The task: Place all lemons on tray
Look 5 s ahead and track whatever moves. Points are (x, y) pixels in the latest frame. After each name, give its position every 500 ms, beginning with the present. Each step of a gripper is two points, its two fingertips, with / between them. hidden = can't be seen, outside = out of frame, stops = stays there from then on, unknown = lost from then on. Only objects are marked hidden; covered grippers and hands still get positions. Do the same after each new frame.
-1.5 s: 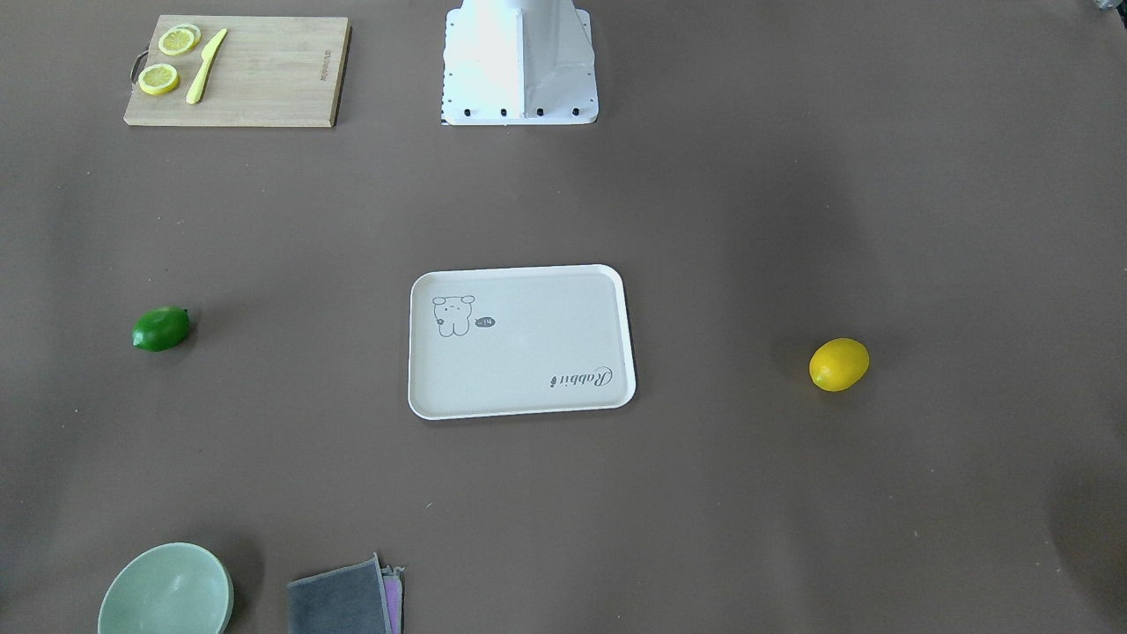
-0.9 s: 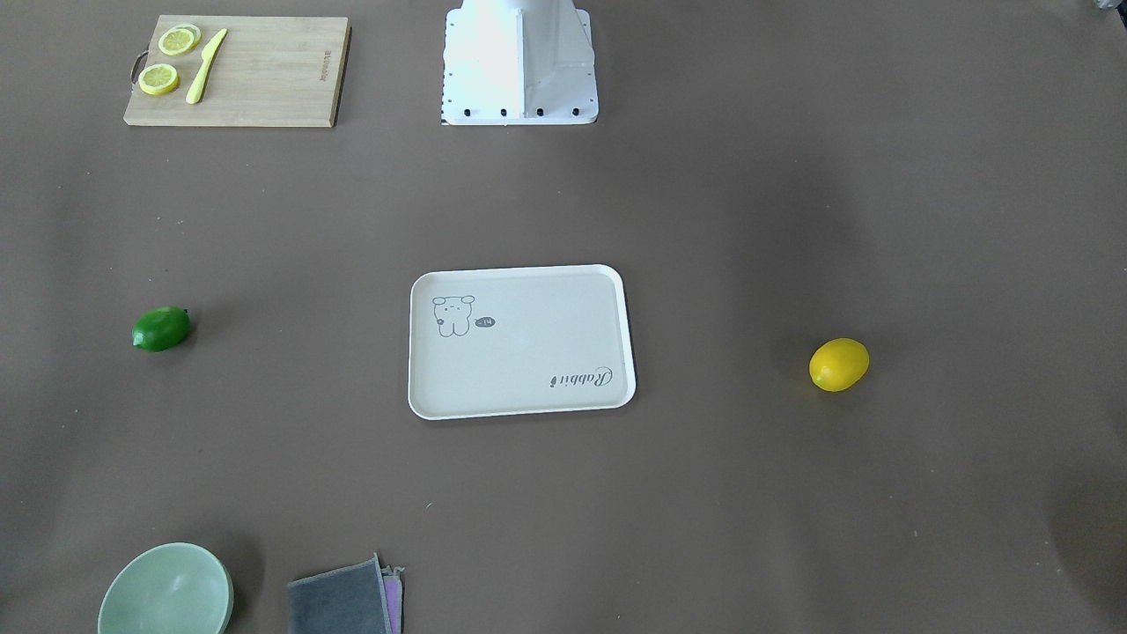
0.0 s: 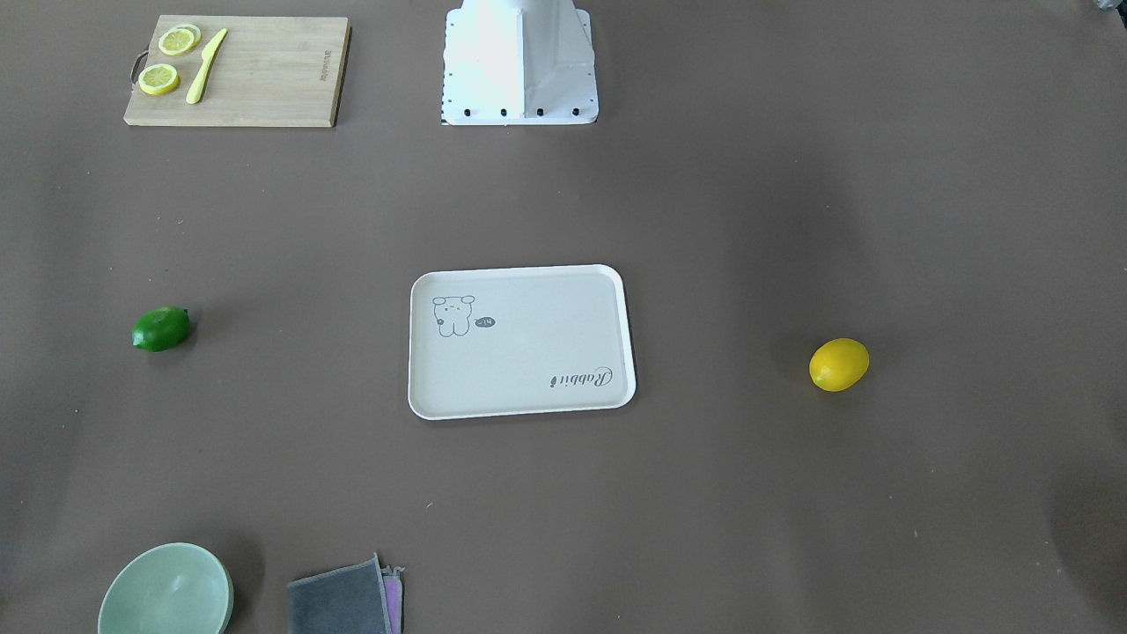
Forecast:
yellow lemon: (838, 365) (838, 365) (838, 365) (838, 365) (838, 365) (838, 365) (838, 365) (838, 365) (838, 365) (823, 363) (807, 362)
robot's left gripper: outside outside outside outside (1117, 322)/(1048, 293) (969, 357)/(909, 321) (875, 356)/(822, 317) (873, 378)/(819, 340) (878, 384)/(822, 348) (860, 377)/(810, 344) (844, 373)/(803, 351)
robot's right gripper: outside outside outside outside outside (83, 268)/(6, 291) (107, 270)/(31, 296) (111, 272)/(35, 297) stops

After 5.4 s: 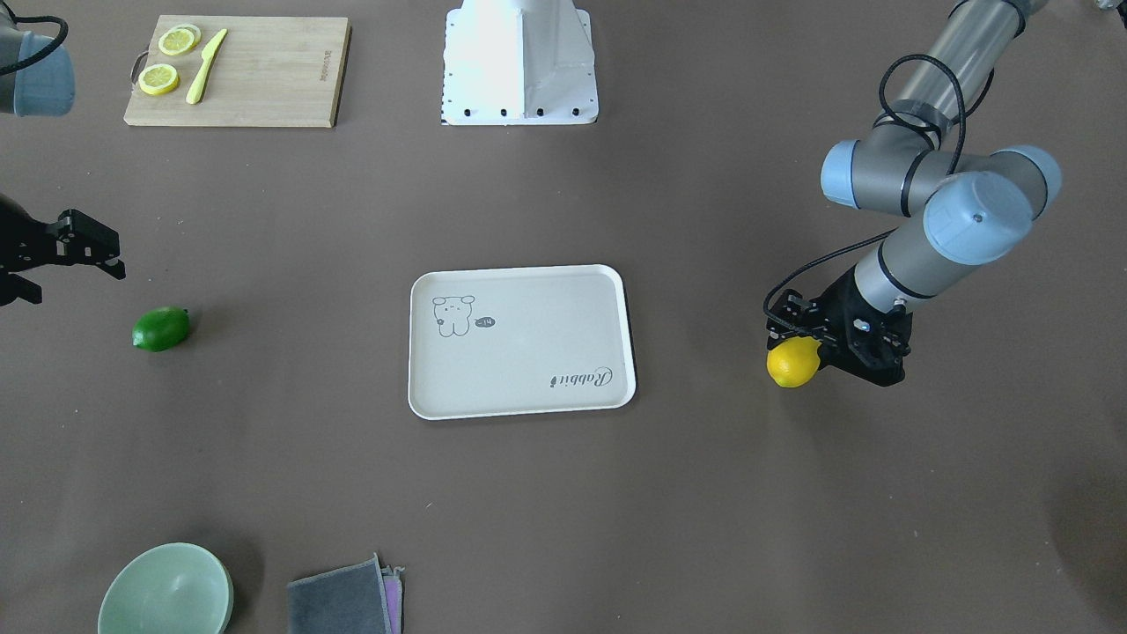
yellow lemon: (794, 361) (698, 334) (612, 310) (610, 310) stops
robot's left gripper: (812, 363)/(770, 344) (686, 323)/(644, 310) (629, 303)/(588, 292) (630, 297)/(575, 282) (671, 322)/(613, 308) (763, 357)/(703, 344) (873, 395)/(810, 378) (957, 412)/(894, 387) stops
robot's right gripper: (120, 273)/(43, 296) (121, 272)/(43, 295) (121, 271)/(43, 294) (121, 272)/(44, 294) (136, 273)/(59, 294) (154, 276)/(78, 294) (170, 278)/(95, 293) (181, 291)/(109, 291) (177, 323)/(116, 298) (193, 350)/(143, 320) (204, 339)/(174, 322)

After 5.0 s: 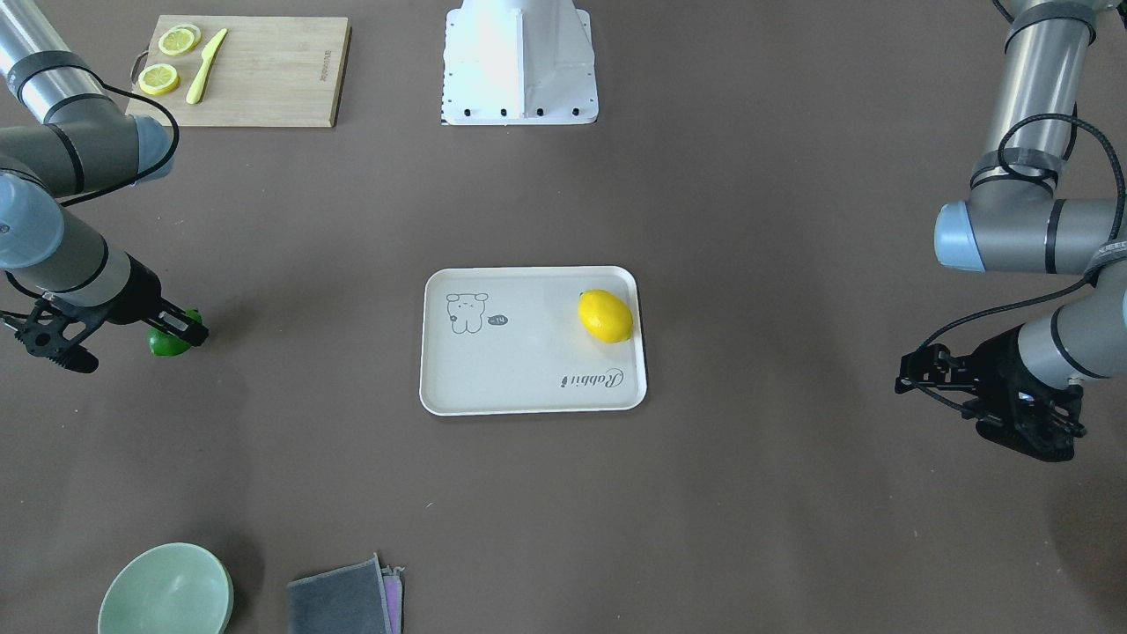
green lemon: (174, 333) (256, 330) (337, 327) (419, 324) (508, 334) (525, 330) (539, 325) (553, 321) (553, 335) (553, 349) (549, 356)
robot's left gripper: (960, 412)/(898, 387) (960, 412)/(898, 387) (959, 412)/(897, 388) (959, 411)/(897, 387) (956, 409)/(894, 387) (955, 408)/(893, 388) (992, 411)/(926, 391) (1120, 391)/(1054, 372) outside outside outside
robot's right gripper: (203, 339)/(174, 322) (297, 345)/(264, 329) (406, 320)/(371, 310) (442, 322)/(406, 315) (457, 333)/(398, 324) (439, 346)/(379, 339) (346, 384)/(283, 378) (167, 375)/(91, 378) outside outside outside

